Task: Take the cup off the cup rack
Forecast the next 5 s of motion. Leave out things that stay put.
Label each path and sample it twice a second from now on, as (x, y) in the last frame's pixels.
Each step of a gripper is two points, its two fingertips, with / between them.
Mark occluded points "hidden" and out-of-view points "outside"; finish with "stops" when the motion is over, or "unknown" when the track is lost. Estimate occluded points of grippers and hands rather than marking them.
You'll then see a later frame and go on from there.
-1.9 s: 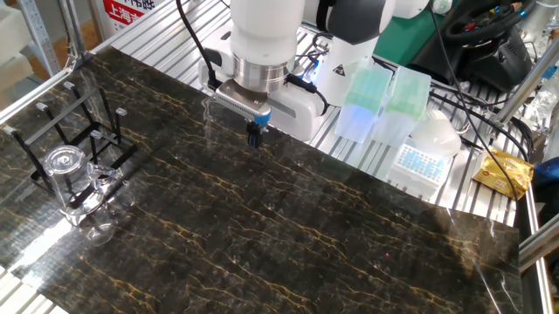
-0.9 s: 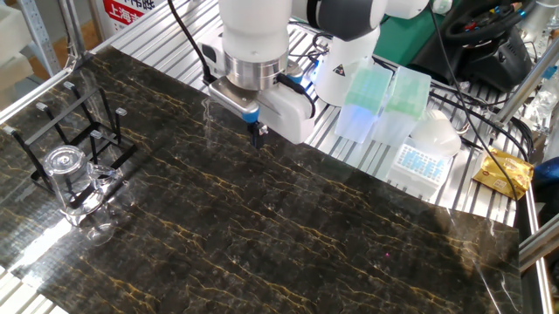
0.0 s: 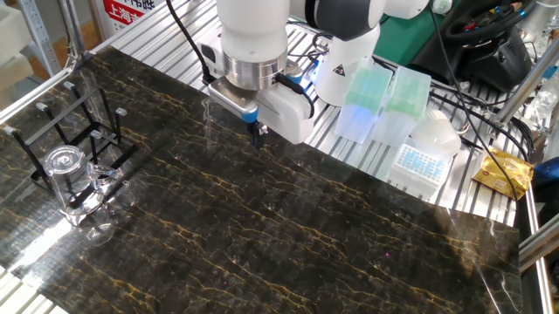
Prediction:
gripper: (257, 145)/(257, 145) (256, 145)/(256, 145) (250, 146)/(250, 146) (235, 144)/(235, 144) (214, 141)/(214, 141) (210, 142)/(210, 142) (210, 142)/(210, 142) (211, 145)/(211, 145) (210, 145)/(210, 145) (208, 145)/(208, 145) (199, 149)/(199, 149)

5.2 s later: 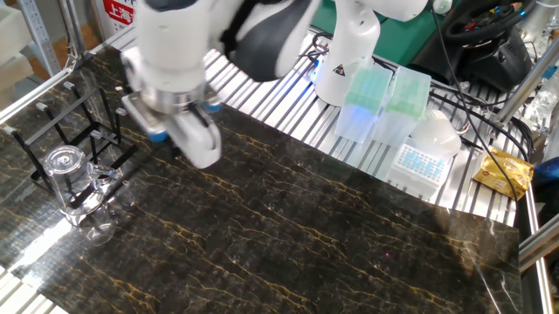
gripper: (176, 154)/(176, 154) (157, 159)/(157, 159) (142, 159)/(142, 159) (139, 161)/(139, 161) (139, 161)/(139, 161) (137, 160)/(137, 160) (117, 160)/(117, 160) (101, 154)/(101, 154) (91, 152)/(91, 152) (79, 151)/(79, 151) (73, 150)/(73, 150)

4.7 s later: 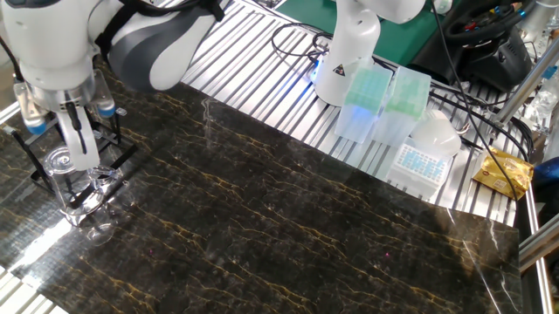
gripper: (79, 151)/(79, 151) (73, 150)/(73, 150) (76, 151)/(76, 151) (73, 152)/(73, 152) (66, 152)/(66, 152) (62, 155)/(62, 155) stops

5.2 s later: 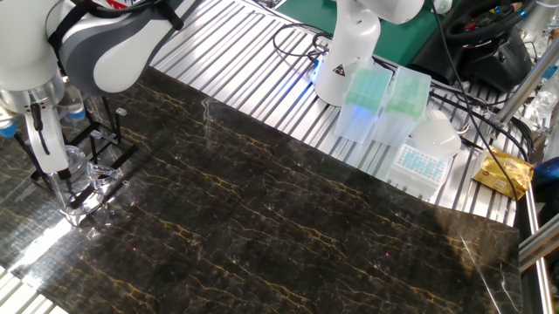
gripper: (62, 158)/(62, 158) (60, 142)/(68, 176) (61, 142)/(70, 176) (60, 143)/(68, 176) (64, 143)/(71, 177) (64, 144)/(71, 178) (63, 147)/(71, 181) (61, 148)/(69, 181) (62, 151)/(70, 185) (63, 155)/(71, 189) (63, 155)/(72, 190)

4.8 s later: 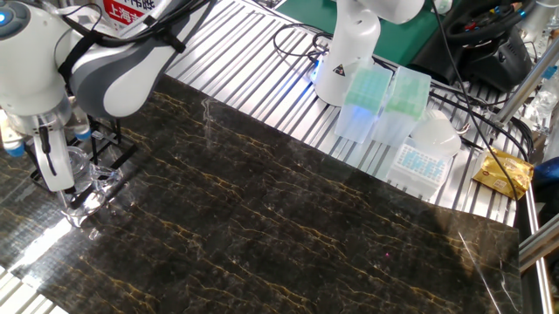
clear glass mug: (81, 184) (81, 183) (80, 182) (80, 181) (80, 181) (77, 177) (73, 172) (69, 162) (68, 155) (69, 149) (77, 144)
gripper: (64, 155)/(71, 190) (62, 153)/(72, 189) (61, 153)/(72, 189) (61, 153)/(72, 189) (61, 153)/(72, 189) (61, 154)/(70, 184) (56, 145)/(65, 175) (53, 138)/(62, 170) (49, 126)/(58, 160) (50, 116)/(60, 152) (55, 114)/(64, 150)

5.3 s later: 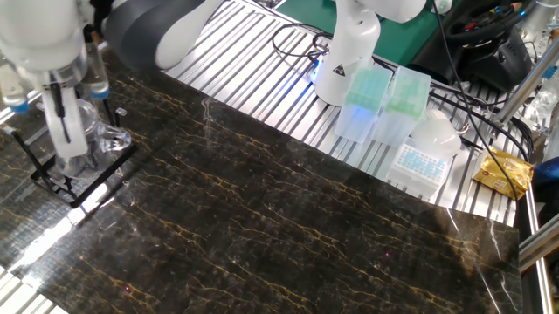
clear glass mug: (85, 141) (90, 144) (102, 159) (110, 171) (129, 190) (148, 199) (162, 196) (165, 200) (165, 202) (164, 204) (162, 208)
gripper: (67, 108)/(75, 145) (71, 109)/(81, 145) (80, 124)/(90, 158) (95, 144)/(105, 177) (112, 165)/(123, 197) (131, 173)/(144, 204) (144, 170)/(160, 199) (146, 178)/(164, 205) (146, 180)/(164, 208) (147, 182)/(163, 210) (147, 185)/(163, 213)

